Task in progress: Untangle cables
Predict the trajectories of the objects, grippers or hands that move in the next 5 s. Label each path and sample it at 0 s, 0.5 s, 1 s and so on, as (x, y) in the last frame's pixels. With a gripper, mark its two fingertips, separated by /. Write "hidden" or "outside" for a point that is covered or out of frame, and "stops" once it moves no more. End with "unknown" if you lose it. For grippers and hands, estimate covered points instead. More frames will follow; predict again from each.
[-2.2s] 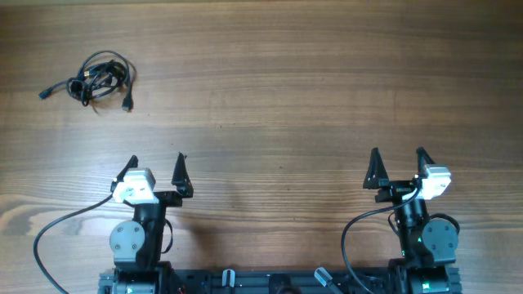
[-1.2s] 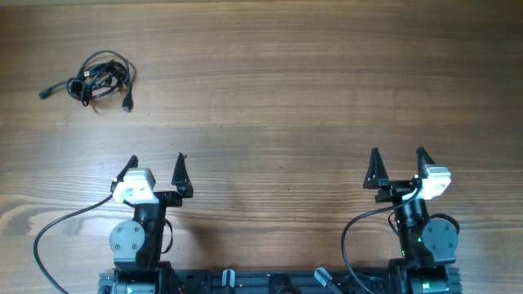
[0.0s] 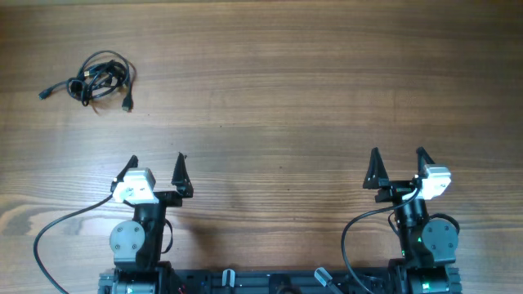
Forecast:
robot's left gripper: (137, 156)/(180, 155) (137, 156)/(180, 155) (137, 156)/(180, 155) (137, 156)/(180, 155) (137, 156)/(180, 155) (137, 156)/(180, 155) (136, 156)/(179, 155) (142, 158)/(185, 159) (138, 115)/(183, 108) (133, 90)/(176, 81) (119, 89)/(160, 78)

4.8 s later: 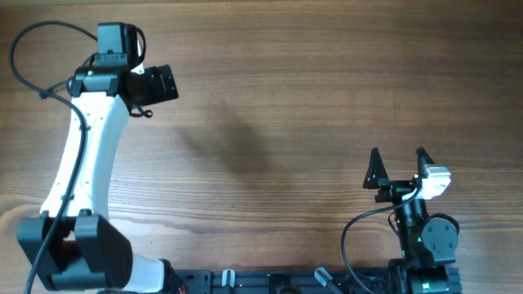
tangled black cables: (100, 79) (100, 79) (100, 79) (100, 79) (101, 79) (139, 92) (196, 102) (239, 114) (277, 127) (293, 131) (292, 130)
robot's left gripper: (126, 96)/(168, 86) (80, 89)/(121, 73) (55, 119)/(81, 102) (76, 110)/(98, 98) (93, 106)/(93, 105) (97, 90)/(97, 90) (194, 108)/(194, 108) (257, 124)/(257, 124) (280, 137)/(281, 137) (264, 148)/(305, 150) (269, 145)/(294, 146)

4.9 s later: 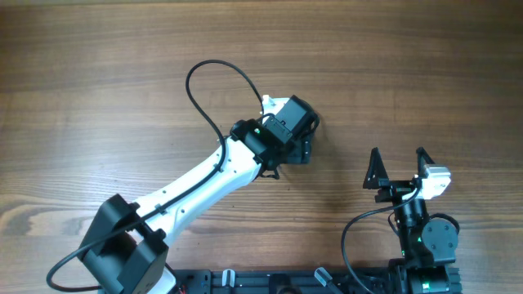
tangled black cables: (293, 131) (292, 129) (300, 131) (305, 131) (305, 131) (299, 129) (286, 124) (276, 126) (268, 128) stops
robot's left gripper: (265, 145)/(300, 146) (293, 148)/(293, 148) (281, 152)/(319, 149) (276, 154)/(314, 153) (252, 136)/(287, 127) (283, 146)/(284, 146) (258, 119)/(259, 119) (237, 138)/(265, 133) (234, 143)/(270, 137) stops

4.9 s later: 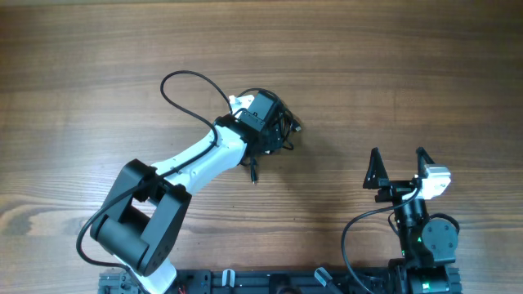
robot's left gripper: (235, 142)/(271, 136) (235, 142)/(271, 136) (235, 142)/(271, 136) (235, 142)/(271, 136) (235, 142)/(271, 136) (235, 142)/(271, 136) (234, 142)/(271, 136) (230, 133)/(268, 125) (235, 129)/(237, 129) (242, 140)/(242, 140) (242, 140)/(245, 139)
robot's right gripper: (375, 149)/(417, 148) (375, 149)/(417, 148) (375, 149)/(417, 148) (375, 149)/(417, 148) (375, 149)/(417, 148) (375, 149)/(417, 148) (375, 149)/(417, 148) (375, 149)/(417, 148) (375, 149)/(417, 148) (375, 149)/(417, 148) (365, 153)/(407, 147)

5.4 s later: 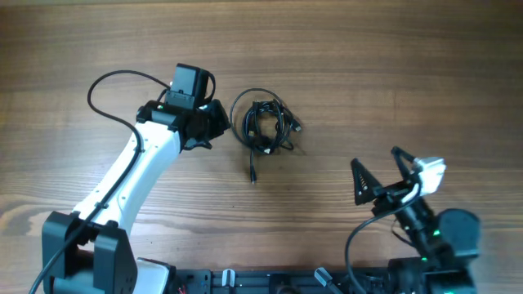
tangled black cables: (268, 128) (268, 128) (268, 128) (264, 128) (263, 129) (264, 130) (269, 129) (267, 133) (263, 139) (260, 145) (257, 149)
robot's left gripper: (221, 125)/(221, 125) (234, 122)/(255, 115) (249, 128)/(254, 127) (246, 130)/(247, 130) (246, 130)/(248, 129) (247, 129)/(249, 129) (247, 130)/(248, 130) (213, 134)/(213, 134) (199, 132)/(199, 132) (210, 129)/(211, 128) (224, 128)/(238, 120)
robot's right gripper: (355, 160)/(393, 148) (330, 131)/(359, 122) (311, 140)/(331, 132) (283, 145)/(306, 136) (273, 147)/(281, 144) (277, 118)/(277, 118) (315, 102)/(315, 102) (345, 125)/(346, 125) (332, 140)/(332, 140) (297, 146)/(313, 146) (276, 163)/(294, 156)

